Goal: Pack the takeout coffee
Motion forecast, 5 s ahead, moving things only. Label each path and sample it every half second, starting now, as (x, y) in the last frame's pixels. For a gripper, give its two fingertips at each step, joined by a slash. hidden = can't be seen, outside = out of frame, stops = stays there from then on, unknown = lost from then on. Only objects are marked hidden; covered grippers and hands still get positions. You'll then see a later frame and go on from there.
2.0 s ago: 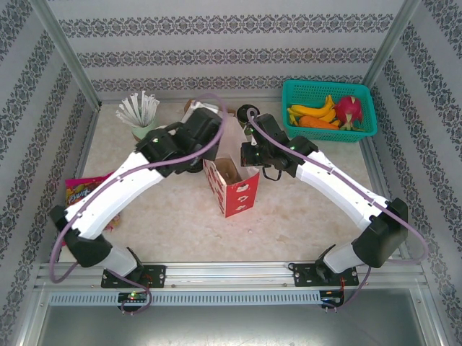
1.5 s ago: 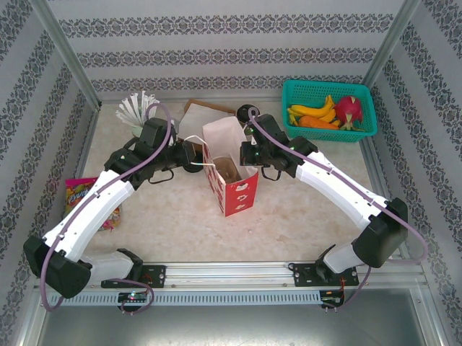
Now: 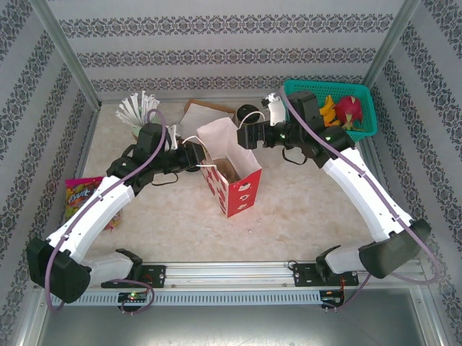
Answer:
green coffee cup with black lid: (247, 120) (247, 120) (247, 120) (247, 120) (247, 120) (247, 120) (247, 120) (247, 120) (247, 120) (254, 130) (268, 153)
robot's left gripper: (197, 158)/(205, 154) (198, 154)/(213, 150) (186, 133)/(204, 139) (154, 131)/(177, 120) (155, 139)/(179, 125) (154, 134)/(178, 120) (153, 134)/(178, 120) (156, 136)/(181, 123) (156, 137)/(181, 125) (161, 136)/(187, 126) (165, 131)/(191, 123)
robot's right gripper: (238, 135)/(261, 130) (259, 96)/(283, 98) (262, 108)/(285, 112) (249, 107)/(270, 109) (241, 110)/(261, 110) (240, 113)/(260, 113) (238, 113)/(258, 113) (238, 113)/(258, 113) (239, 112)/(255, 112) (246, 123)/(262, 123) (259, 147)/(276, 148)

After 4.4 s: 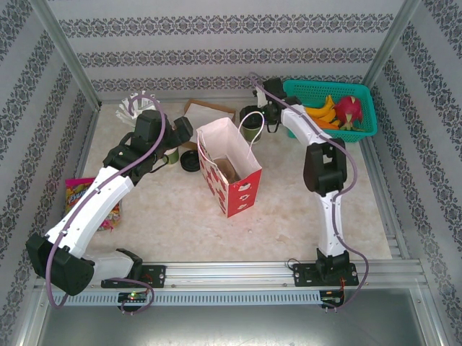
green coffee cup with black lid: (251, 125) (266, 149) (276, 169) (279, 173) (280, 175) (280, 175) (280, 175) (281, 175) (282, 177) (285, 180) (287, 184)
robot's left gripper: (159, 137)/(185, 125) (165, 132)/(190, 124) (169, 130)/(194, 123) (169, 130)/(195, 124) (169, 130)/(195, 124) (169, 130)/(195, 124) (169, 130)/(194, 125) (167, 133)/(194, 127) (165, 132)/(191, 126) (151, 119)/(180, 112) (159, 105)/(188, 103)
robot's right gripper: (244, 119)/(260, 119) (257, 143)/(274, 143) (268, 162)/(285, 162) (270, 169)/(291, 170) (273, 172)/(297, 174) (271, 173)/(294, 175) (270, 174)/(295, 174) (271, 175)/(296, 175) (272, 176)/(294, 175) (274, 178)/(295, 176) (278, 185)/(299, 183)

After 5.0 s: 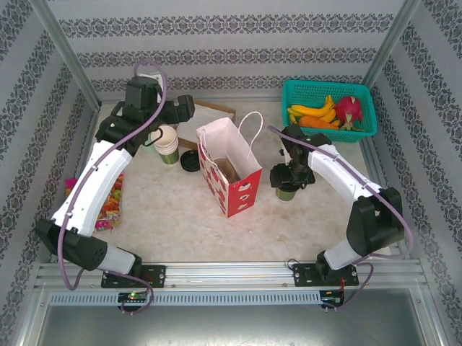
green coffee cup with black lid: (287, 184) (285, 189) (284, 190) (285, 191) (286, 192) (288, 193) (289, 194) (290, 189) (294, 173) (280, 154) (250, 148)
robot's left gripper: (159, 105)/(188, 103) (186, 98)/(211, 104) (204, 105)/(221, 115) (210, 119)/(219, 127) (214, 125)/(216, 126) (212, 132)/(212, 132) (208, 133)/(208, 133) (204, 132)/(205, 132) (204, 131)/(204, 131) (208, 132)/(208, 132) (214, 135)/(214, 135)
robot's right gripper: (278, 185)/(299, 183) (275, 190)/(297, 187) (275, 191)/(296, 188) (275, 192)/(296, 188) (276, 192)/(298, 189) (279, 195)/(301, 192) (279, 196)/(301, 193) (280, 192)/(302, 190) (285, 179)/(309, 176) (285, 154)/(310, 149) (246, 152)/(268, 143)

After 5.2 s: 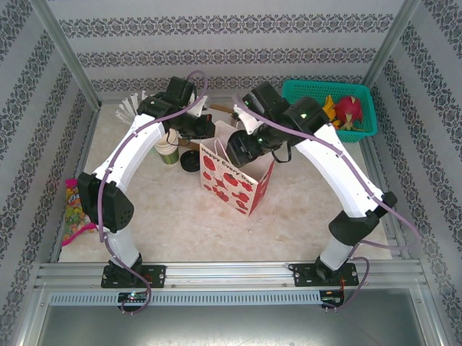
green coffee cup with black lid: (237, 149) (230, 150) (230, 154) (230, 155) (237, 153) (240, 154) (241, 152) (245, 148) (248, 147) (246, 155) (244, 168)
robot's right gripper: (234, 156)/(256, 145) (226, 157)/(246, 146) (228, 161)/(248, 149) (227, 162)/(246, 151) (233, 158)/(253, 150) (236, 161)/(255, 151) (235, 159)/(254, 151) (237, 152)/(257, 147) (241, 150)/(261, 147) (241, 170)/(260, 161) (240, 177)/(257, 165)

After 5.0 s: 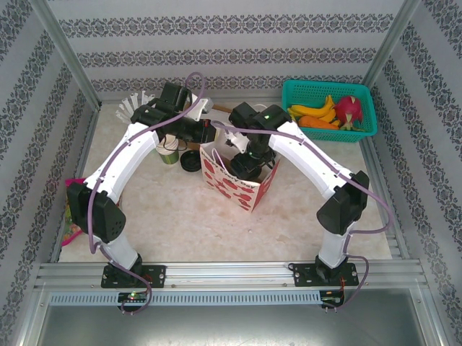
robot's right gripper: (240, 178)/(257, 165) (238, 178)/(256, 166) (245, 184)/(262, 172) stops

